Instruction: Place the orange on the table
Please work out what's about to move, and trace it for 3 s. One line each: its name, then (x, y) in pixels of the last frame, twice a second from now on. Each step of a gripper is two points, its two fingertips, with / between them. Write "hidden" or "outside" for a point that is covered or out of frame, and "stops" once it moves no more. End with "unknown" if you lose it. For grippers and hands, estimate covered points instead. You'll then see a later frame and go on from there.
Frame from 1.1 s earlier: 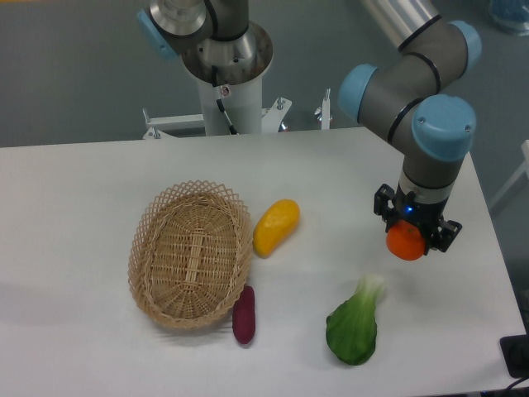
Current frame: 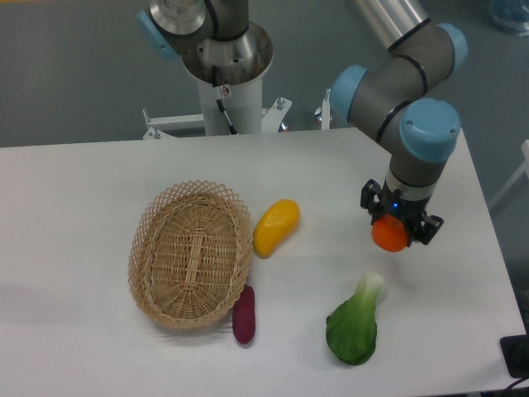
orange: (390, 233) (359, 214) (342, 207) stops
gripper: (404, 243)/(380, 228) (366, 219)/(347, 203) (348, 210)/(331, 194) (361, 215)/(331, 188) (383, 224)/(349, 198) (409, 235)/(372, 208) (433, 245)/(391, 218)

